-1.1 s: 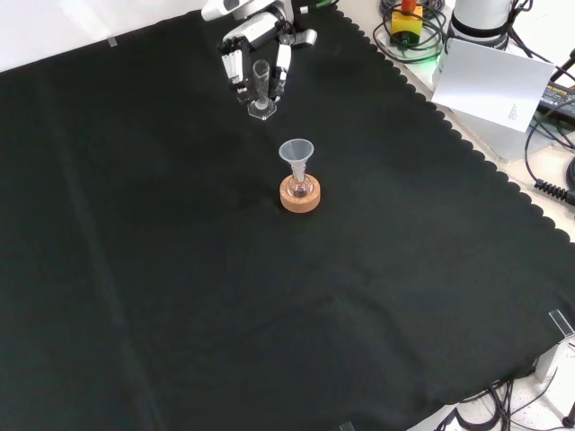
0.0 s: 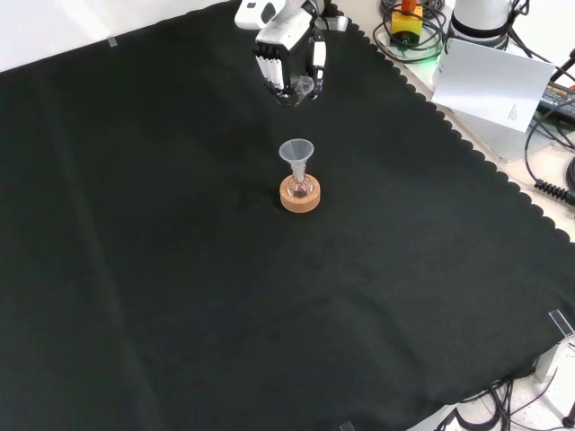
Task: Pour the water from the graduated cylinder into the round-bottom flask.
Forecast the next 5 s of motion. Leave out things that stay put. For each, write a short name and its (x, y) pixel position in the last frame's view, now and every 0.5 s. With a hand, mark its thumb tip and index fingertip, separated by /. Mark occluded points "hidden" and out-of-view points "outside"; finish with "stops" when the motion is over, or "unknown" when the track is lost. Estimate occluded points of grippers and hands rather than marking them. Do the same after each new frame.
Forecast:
clear graduated cylinder: (296, 91) (296, 94) (287, 89) (290, 92) (293, 95) (293, 100) (292, 103) stops
five-fingered robot hand: (314, 95)/(286, 95) (311, 97)/(285, 110) (302, 94)/(278, 103) (305, 97)/(282, 107) (307, 98)/(284, 110) (307, 100)/(284, 115) stops

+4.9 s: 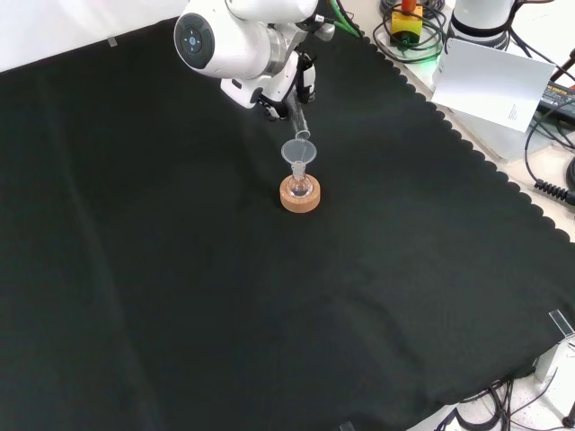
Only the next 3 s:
five-fingered robot hand: (305, 101)/(285, 118) (303, 99)/(283, 116) (303, 97)/(283, 115) (304, 97)/(284, 114) (306, 97)/(286, 114) (306, 95)/(285, 111) (304, 91)/(281, 106)

